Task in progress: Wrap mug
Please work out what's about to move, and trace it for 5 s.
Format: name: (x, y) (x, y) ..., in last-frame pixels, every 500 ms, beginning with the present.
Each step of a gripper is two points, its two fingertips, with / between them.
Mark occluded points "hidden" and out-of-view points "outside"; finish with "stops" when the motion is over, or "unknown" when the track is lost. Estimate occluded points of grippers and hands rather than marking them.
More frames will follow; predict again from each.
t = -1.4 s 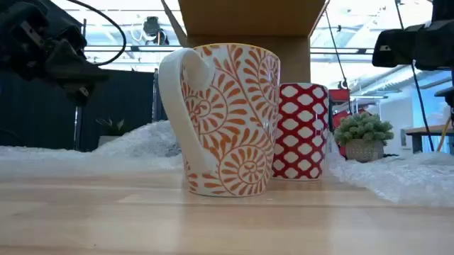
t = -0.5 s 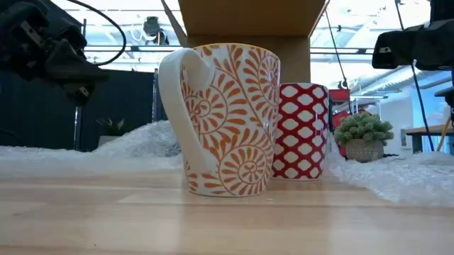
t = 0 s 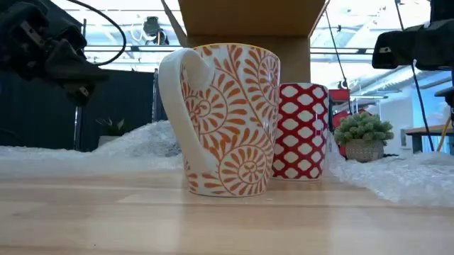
bubble wrap sheet: (397, 172) (397, 172) (397, 172) (397, 172) (397, 172) (397, 172) (398, 172) (399, 167) (399, 146) (397, 108) (410, 97)
cardboard box: (248, 81) (248, 81) (248, 81) (248, 81) (248, 82) (248, 88) (248, 94) (249, 90) (250, 83) stops
left gripper: (109, 76)/(104, 78) (109, 75)/(105, 77) (110, 74)/(105, 76) (111, 75)/(107, 77) (114, 72)/(110, 74) (116, 65)/(112, 67) stops
right gripper: (416, 43)/(423, 43) (399, 35)/(405, 36) (382, 28)/(387, 30) (366, 46)/(372, 46) (360, 96)/(366, 96) (364, 151)/(373, 151) (367, 166)/(378, 165) (372, 158)/(377, 158) (384, 114)/(389, 114) (401, 67)/(407, 68) outside

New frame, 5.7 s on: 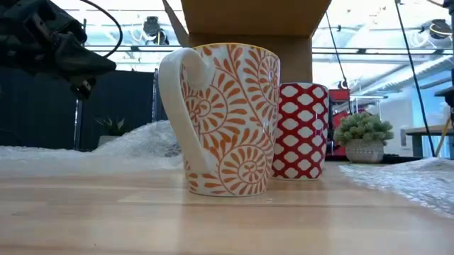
red patterned mug: (297, 131) (297, 131) (297, 131) (297, 131) (297, 131) (297, 131) (297, 131) (297, 131) (303, 130) (315, 46) (437, 108)
bubble wrap sheet: (421, 180) (418, 179) (415, 178) (411, 178) (410, 180) (409, 176) (407, 172) stops
right gripper: outside outside outside (420, 170)/(431, 170) (408, 155)/(420, 156) (370, 115)/(379, 126) (332, 75)/(338, 96) (298, 89)/(311, 94) (306, 101)/(314, 103) (323, 14)/(331, 18) (447, 77)/(453, 76)

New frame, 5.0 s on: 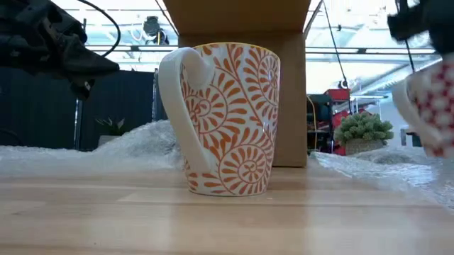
red patterned mug: (437, 108) (436, 124) (436, 130) stops
bubble wrap sheet: (407, 171) (406, 172) (406, 172) (406, 172) (406, 172) (406, 172) (407, 165) (403, 137) (393, 117) (392, 125) (394, 125)
right gripper: (447, 77)/(453, 76) (446, 92)/(453, 90) outside outside outside outside outside outside (438, 58)/(442, 57) (416, 67)/(421, 66) (405, 47)/(411, 44)

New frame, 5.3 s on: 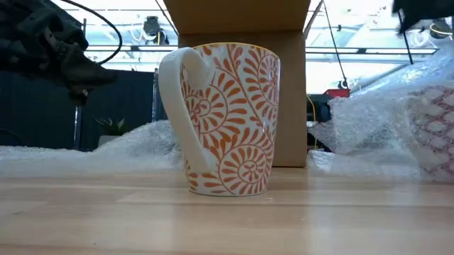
bubble wrap sheet: (394, 125) (394, 127) (394, 118) (394, 115) (392, 110) (390, 113) (391, 125) stops
right gripper: (399, 35)/(404, 30) (430, 68)/(443, 65) (444, 93)/(452, 90) (444, 91)/(452, 90) (439, 77)/(450, 76) (434, 55)/(443, 54) outside (445, 69)/(453, 72) (432, 83)/(440, 82) (424, 57)/(430, 56) (432, 69)/(440, 68)

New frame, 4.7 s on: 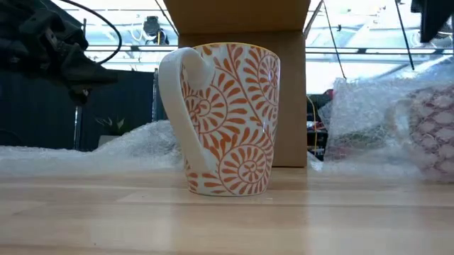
red patterned mug: (433, 130) (433, 130) (433, 130) (433, 130) (433, 130) (433, 130) (435, 130) (436, 130) (441, 130) (446, 129) (449, 129)
left gripper: (117, 78)/(113, 79) (118, 79)/(114, 80) (118, 79)/(114, 80) (118, 79)/(114, 80) (118, 79)/(114, 80) (118, 79)/(114, 80) (117, 80)/(113, 81) (118, 65)/(113, 68) outside outside outside
right gripper: (421, 43)/(427, 42) (438, 86)/(448, 86) (441, 72)/(448, 70) (421, 77)/(427, 77) (428, 80)/(436, 79) (442, 82)/(451, 81) (440, 94)/(451, 93) (440, 94)/(450, 93) (440, 87)/(451, 86) (441, 80)/(451, 79) (441, 75)/(451, 74)

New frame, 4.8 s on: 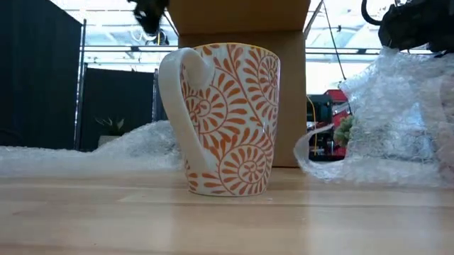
left gripper: outside outside (425, 24)/(414, 31) (452, 48)/(438, 52) (451, 55)/(442, 48) (452, 55)/(444, 53) (444, 59)/(439, 61) (419, 80)/(414, 81) (434, 73)/(433, 61) (452, 61)/(453, 35) (453, 59)/(452, 37)

